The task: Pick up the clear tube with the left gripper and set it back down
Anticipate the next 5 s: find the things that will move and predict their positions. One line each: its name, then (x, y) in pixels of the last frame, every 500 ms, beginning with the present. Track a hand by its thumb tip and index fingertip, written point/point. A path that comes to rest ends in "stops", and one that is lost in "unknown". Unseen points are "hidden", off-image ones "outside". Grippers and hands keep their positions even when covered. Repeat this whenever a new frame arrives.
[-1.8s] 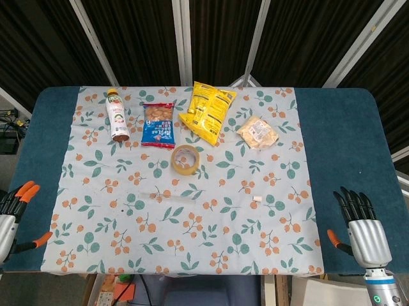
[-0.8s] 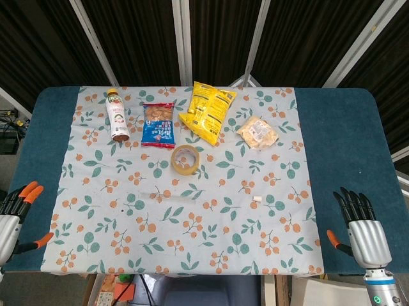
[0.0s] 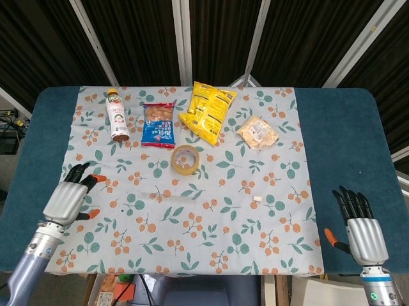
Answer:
clear test tube: (167, 198) (167, 198) (167, 198) (167, 198) (167, 198) (167, 198) (168, 198) (169, 195) (169, 190) (165, 179) (155, 163)
left robot hand: (99, 211)/(105, 178) (128, 207)/(133, 184) (148, 205)/(152, 188) (156, 203)/(159, 188) (162, 202)/(165, 190) (164, 202)/(167, 191) (164, 202)/(167, 192) (165, 198)/(167, 189) (166, 193)/(167, 185) (160, 183)/(161, 174) (149, 168)/(149, 159)
right robot hand: (326, 229)/(333, 191) (328, 229)/(336, 190) (329, 229)/(338, 190) (329, 228)/(338, 189) (330, 228)/(340, 189) (330, 228)/(340, 189) (328, 228)/(339, 189) (328, 228)/(338, 189) (327, 228)/(337, 189) (313, 220)/(318, 182) (281, 207)/(280, 171)

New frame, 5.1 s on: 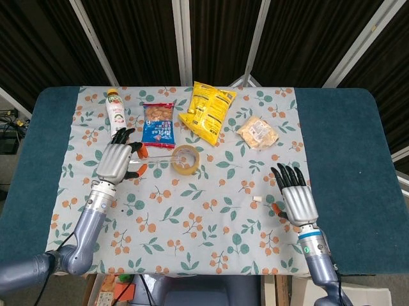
clear test tube: (153, 160) (144, 154) (146, 153) (147, 154) (147, 153) (146, 153) (147, 154) (150, 155) (162, 155) (173, 154) (181, 152)
small white stopper: (257, 199) (257, 199) (257, 199) (257, 199) (257, 199) (257, 199) (257, 199) (258, 196) (260, 171) (263, 149) (259, 138)
left robot hand: (146, 165)/(146, 156) (138, 159)/(138, 149) (141, 159)/(141, 149) (141, 159)/(141, 150) (141, 158)/(141, 149) (141, 158)/(141, 149) (141, 159)/(141, 150) (144, 159)/(144, 150) (155, 160)/(155, 151) (168, 159)/(168, 150) (177, 157)/(176, 149)
right robot hand: (273, 204)/(272, 168) (258, 207)/(254, 178) (257, 201)/(256, 185) (255, 202)/(255, 188) (258, 203)/(258, 190) (259, 203)/(259, 192) (258, 203)/(259, 194) (258, 200)/(259, 192) (261, 175)/(262, 167) (264, 152)/(263, 143) (261, 141)/(259, 131)

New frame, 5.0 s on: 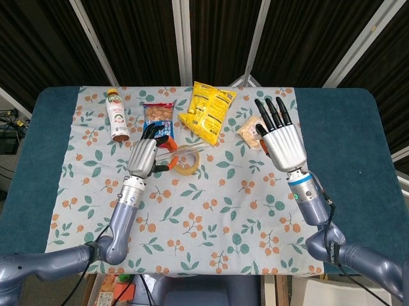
clear test tube: (181, 152) (183, 151) (184, 150) (184, 150) (186, 150) (188, 151) (189, 153) stops
small white stopper: (259, 138) hidden hidden hidden hidden (220, 142) stops
left robot hand: (177, 157)/(176, 149) (180, 156)/(179, 147) (181, 156)/(180, 147) (182, 156)/(180, 147) (183, 156)/(182, 147) (185, 157)/(183, 149) stops
right robot hand: (261, 141)/(259, 131) (251, 142)/(245, 130) (238, 145)/(231, 133) (234, 143)/(227, 132) (228, 145)/(221, 133) (224, 145)/(217, 133) stops

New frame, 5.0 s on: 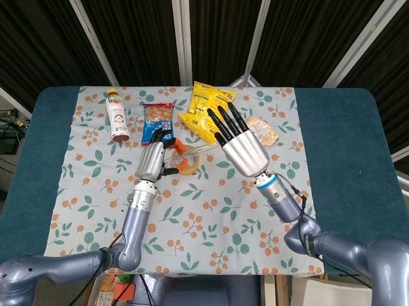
clear test tube: (191, 154) (192, 154) (194, 154) (194, 153) (192, 155) (186, 164) (181, 178) (179, 191) (171, 197) (165, 199) (165, 199)
small white stopper: (219, 144) (219, 145) (219, 145) (220, 144) (221, 145) (215, 155) (210, 172) (206, 188) (197, 196) (190, 199) (190, 199)
left robot hand: (187, 159)/(185, 150) (189, 159)/(187, 150) (190, 159)/(189, 150) (191, 159)/(189, 150) (190, 161)/(188, 152) (182, 169)/(182, 160) (176, 183)/(176, 175) (173, 196)/(173, 187) (165, 201)/(166, 192) (153, 203)/(155, 189) (146, 203)/(148, 184)
right robot hand: (222, 147)/(216, 135) (222, 148)/(215, 135) (222, 148)/(215, 135) (224, 148)/(214, 132) (235, 147)/(214, 119) (255, 148)/(238, 118) (268, 148)/(253, 116) (274, 150)/(258, 116) (274, 154)/(259, 120) (274, 158)/(261, 125) (277, 162)/(265, 129)

